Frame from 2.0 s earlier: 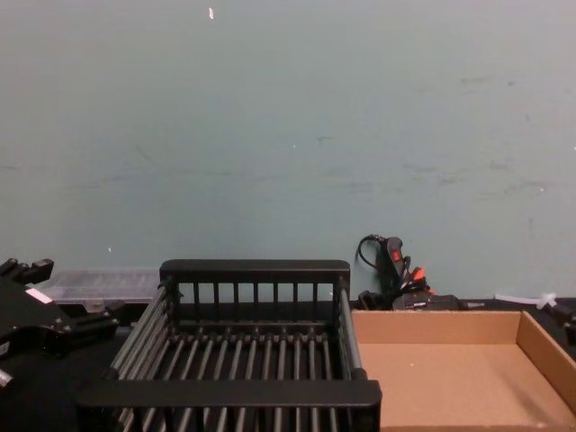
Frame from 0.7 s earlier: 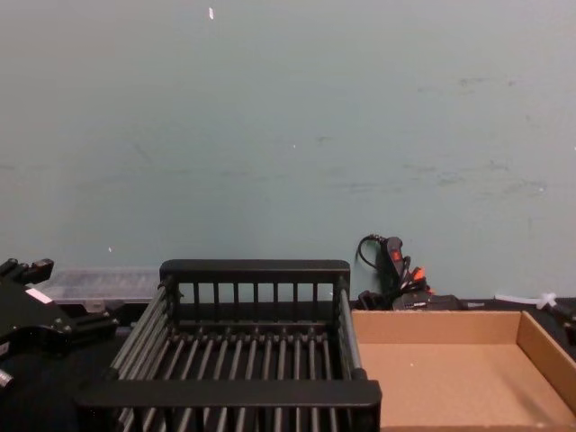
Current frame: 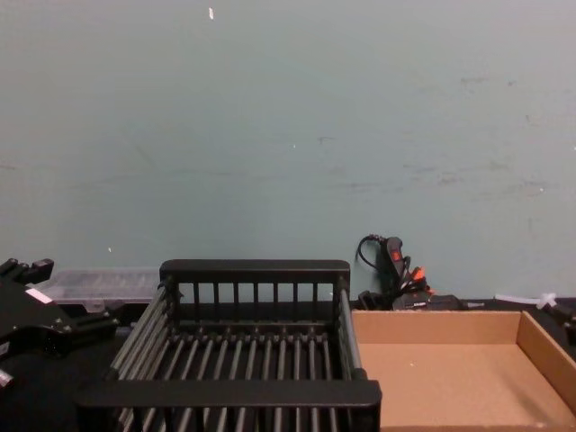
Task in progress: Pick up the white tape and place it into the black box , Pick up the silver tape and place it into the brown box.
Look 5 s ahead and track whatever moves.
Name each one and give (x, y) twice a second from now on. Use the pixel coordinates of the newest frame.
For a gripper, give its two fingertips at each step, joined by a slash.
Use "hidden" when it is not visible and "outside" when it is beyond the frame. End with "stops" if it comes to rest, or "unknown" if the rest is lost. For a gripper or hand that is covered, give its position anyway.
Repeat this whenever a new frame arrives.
robot's right gripper: (558, 302)/outside (558, 302)/outside (552, 298)/outside (540, 296)/outside (533, 329)/outside (534, 404)/outside outside outside outside outside outside

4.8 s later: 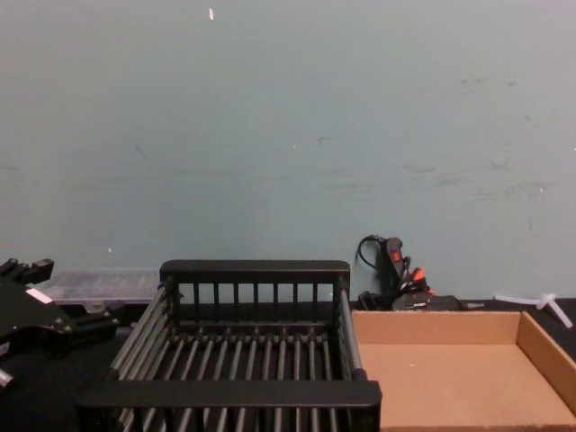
silver tape roll: hidden hidden hidden hidden hidden hidden (527, 379) (501, 313) (477, 293) (464, 321) (458, 351)
robot's right gripper: outside outside outside outside outside (544, 427)/(553, 421) (539, 330)/(548, 325) (513, 265)/(522, 261) (489, 255)/(499, 252) (473, 289)/(482, 286) (471, 320)/(480, 318)

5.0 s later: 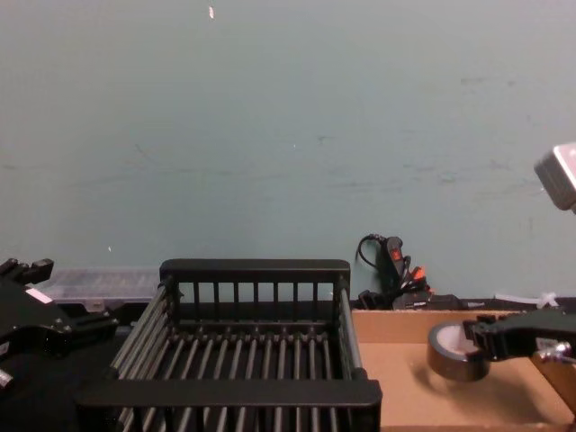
silver tape roll: (458, 351) (460, 372) (464, 375) stops
robot's right gripper: (471, 320)/(480, 318) (469, 321)/(482, 317) (452, 324)/(493, 312) (444, 326)/(503, 310) (444, 326)/(503, 310) (443, 323)/(502, 307) (450, 317)/(509, 299) (452, 384)/(508, 347) outside/(489, 425) outside outside

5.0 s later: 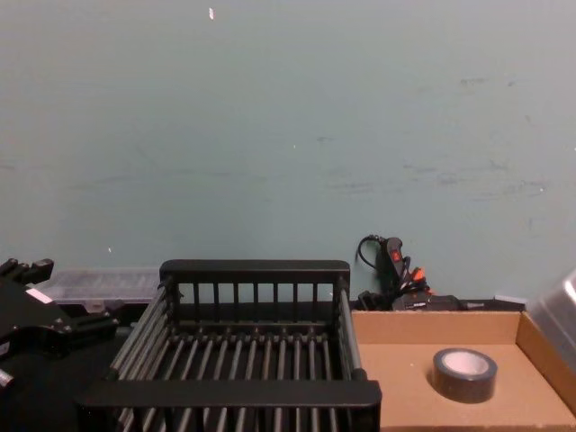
white tape roll: hidden hidden hidden hidden hidden hidden hidden hidden (371, 430) (355, 401) (315, 338)
robot's right gripper: outside outside outside outside outside outside outside outside outside (383, 357)/(389, 352) (340, 286)/(347, 282)

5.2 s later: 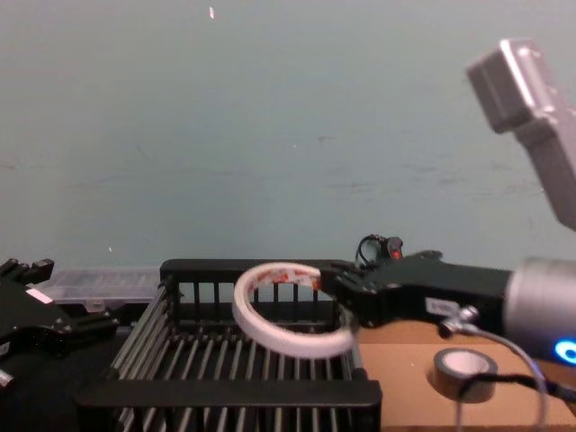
white tape roll: (295, 311) (279, 315) (262, 319) (264, 381) stops
robot's right gripper: (327, 268)/(333, 265) (300, 267)/(306, 265) (293, 286)/(299, 284) (288, 285)/(302, 281) (272, 289)/(313, 276) (262, 293)/(323, 274) (269, 284)/(330, 266) (334, 242)/(395, 230) (447, 235)/(512, 227) (490, 297)/(556, 286) (491, 317)/(558, 305)

